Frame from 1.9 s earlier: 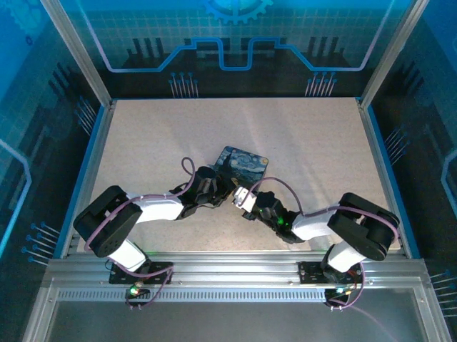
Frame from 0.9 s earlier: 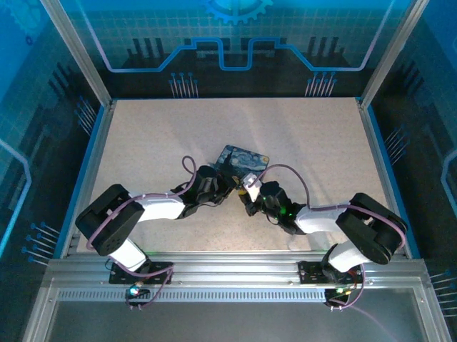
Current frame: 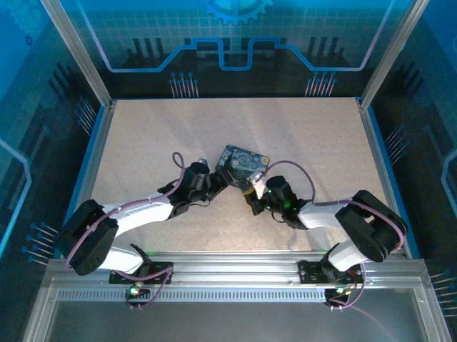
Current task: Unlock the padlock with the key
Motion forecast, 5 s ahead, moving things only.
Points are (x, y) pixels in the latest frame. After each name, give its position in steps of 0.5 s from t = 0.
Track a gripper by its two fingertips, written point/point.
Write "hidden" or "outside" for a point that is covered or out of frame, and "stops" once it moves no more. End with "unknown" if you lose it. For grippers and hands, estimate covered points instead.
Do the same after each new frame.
robot's left gripper: (221, 186)/(230, 178) (212, 167)/(227, 157) (219, 158)/(235, 152) (217, 167)/(232, 162) (214, 171)/(228, 165) stops
robot's right gripper: (245, 194)/(246, 194) (249, 193)/(250, 192) (251, 197)/(256, 195) (250, 187)/(257, 184) (248, 179)/(255, 175) (246, 190)/(253, 187) (242, 190)/(248, 187) (241, 189)/(247, 186) stops

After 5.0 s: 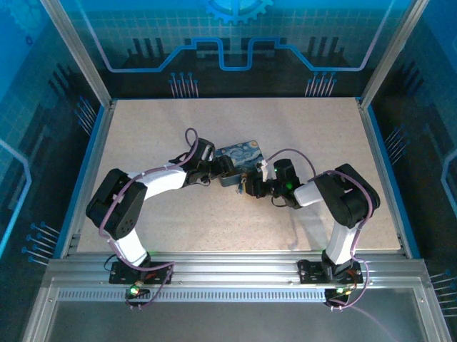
small blue padlock with key: (241, 186) (242, 185) (243, 183) (244, 184) (245, 183) (248, 181) (248, 180) (250, 178) (254, 177) (255, 188) (254, 207)
robot's left gripper: (216, 174)/(230, 167) (216, 175)/(230, 168) (217, 178)/(231, 171) (218, 181)/(232, 174) (218, 181)/(233, 175) (218, 182)/(233, 175) (218, 182)/(234, 175) (219, 183)/(235, 176) (219, 183)/(235, 176) (209, 178)/(225, 170) (203, 172)/(220, 164)
robot's right gripper: (243, 186)/(246, 185) (243, 184)/(244, 184) (245, 183)/(246, 183) (248, 185)/(248, 185) (249, 183)/(250, 183) (253, 182)/(253, 182) (253, 181)/(253, 181) (253, 179)/(254, 179) (258, 177)/(258, 177) (263, 178)/(264, 178) (258, 206)/(258, 206)

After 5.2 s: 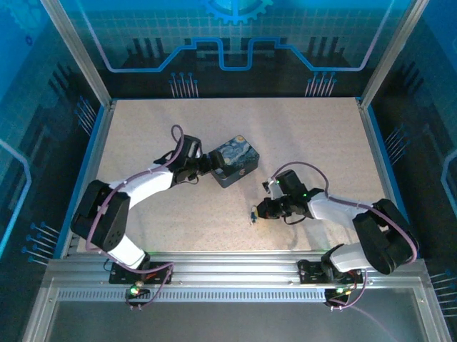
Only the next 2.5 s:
robot's left gripper: (201, 170)/(220, 161) (189, 158)/(209, 149) (156, 160)/(178, 150) (142, 167)/(167, 162) (144, 166)/(169, 163) (147, 163)/(171, 162)
robot's right gripper: (257, 213)/(257, 213) (258, 210)/(263, 210) (283, 174)/(300, 173) (303, 168)/(328, 168) (294, 165)/(317, 162) (294, 160)/(317, 156)

